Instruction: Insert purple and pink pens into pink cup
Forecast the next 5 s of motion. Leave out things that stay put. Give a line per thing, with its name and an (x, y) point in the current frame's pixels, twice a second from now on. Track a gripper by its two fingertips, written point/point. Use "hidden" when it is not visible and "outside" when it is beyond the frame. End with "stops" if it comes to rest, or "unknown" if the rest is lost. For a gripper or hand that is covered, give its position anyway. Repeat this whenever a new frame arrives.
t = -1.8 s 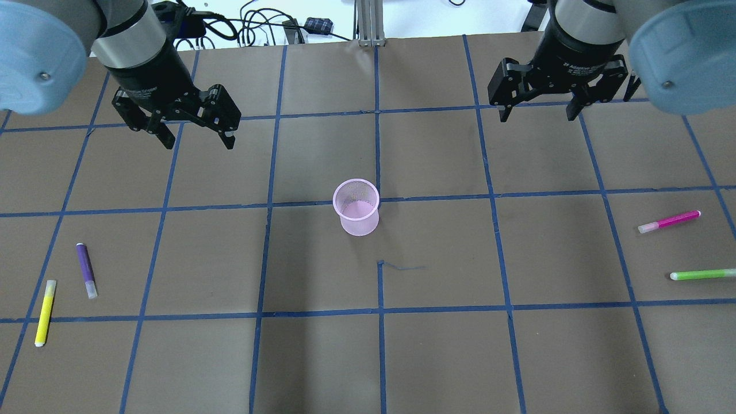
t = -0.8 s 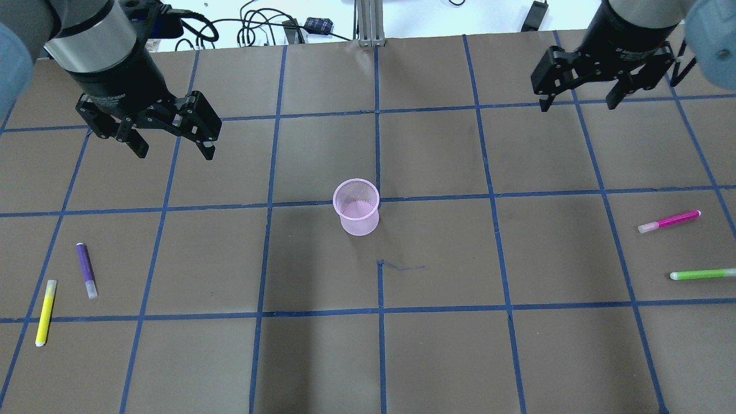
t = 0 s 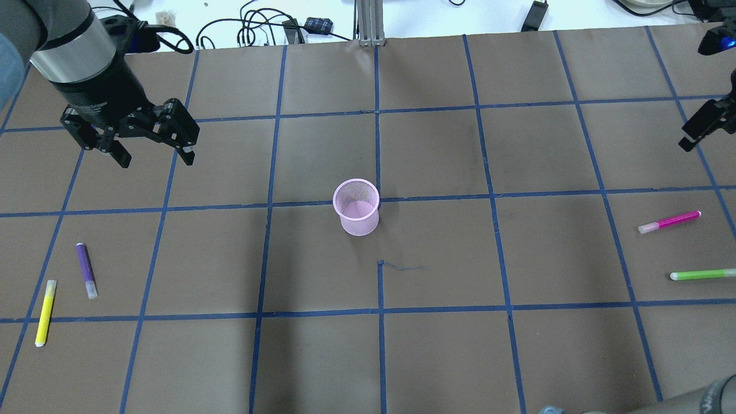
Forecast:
robot's left gripper: (131, 164)/(189, 161) (72, 175)/(125, 162) (35, 199)/(84, 183) (39, 218)/(85, 204) (46, 233)/(89, 219) (54, 241)/(95, 227) (64, 246)/(99, 233) (66, 248)/(100, 235) (72, 249)/(99, 239) (74, 249)/(98, 240) (83, 247)/(91, 244)
robot's right gripper: (685, 147)/(725, 131) (718, 199)/(726, 171) (686, 216)/(675, 178) (676, 215)/(663, 176) (697, 229)/(675, 192) (698, 229)/(676, 197) (695, 228)/(677, 199) (693, 229)/(675, 201) (687, 228)/(674, 207) (684, 220)/(679, 213) (687, 196)/(683, 188)

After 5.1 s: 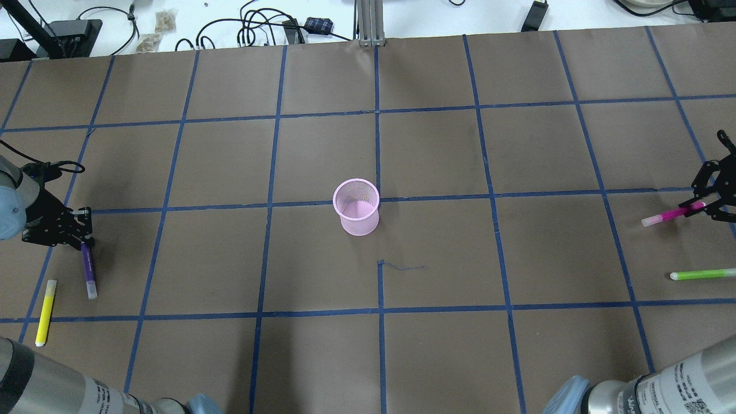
purple pen: (89, 270) (79, 238) (87, 219) (96, 202) (99, 201) (101, 201) (105, 200) (106, 199) (113, 191) (140, 165) (196, 140)
pink pen: (673, 214) (587, 162) (502, 157) (416, 159) (383, 167) (375, 176) (370, 183) hidden (361, 204) stops
robot's left gripper: (82, 245)/(89, 243) (72, 215)/(79, 213) (88, 178)/(96, 176) (92, 174)/(100, 172) (96, 174)/(103, 173) (100, 174)/(107, 172) (102, 173)/(110, 171) (102, 172)/(110, 171) (107, 165)/(115, 163) (133, 133)/(141, 132) (189, 108)/(197, 107)
robot's right gripper: (683, 188)/(680, 181) (611, 160)/(608, 152) (503, 159)/(501, 151) (436, 161)/(435, 152) (403, 167)/(401, 158) (394, 177)/(393, 168) (385, 189)/(383, 180) (381, 193)/(379, 182) (381, 198)/(376, 163) (409, 163)/(407, 115) (484, 139)/(494, 88)

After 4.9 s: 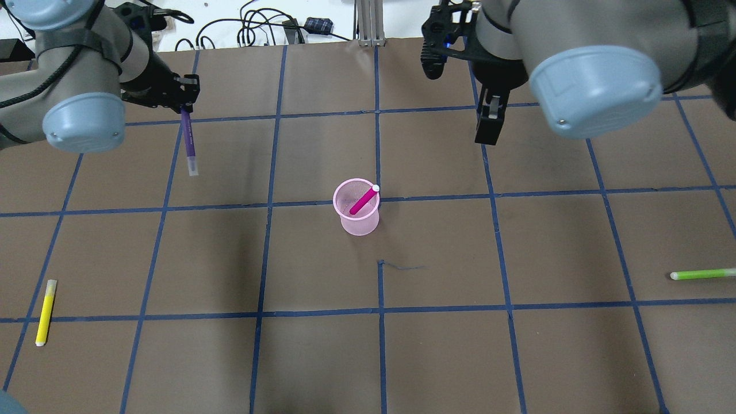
purple pen: (189, 141) (256, 132) (313, 146) (344, 158) (347, 171) (347, 183) (348, 186) (349, 197) stops
robot's left gripper: (182, 110)/(190, 109) (249, 93)/(258, 91) (310, 110)/(318, 107) (329, 127)/(337, 124) (331, 138)/(339, 135) (331, 150)/(339, 147) (333, 154)/(340, 152) (325, 158)/(353, 148) (301, 143)/(345, 132) (250, 127)/(300, 121) (225, 135)/(279, 129)
robot's right gripper: (478, 139)/(487, 88) (491, 147)/(523, 102) (483, 135)/(537, 111) (481, 129)/(542, 121) (480, 134)/(542, 128) stops

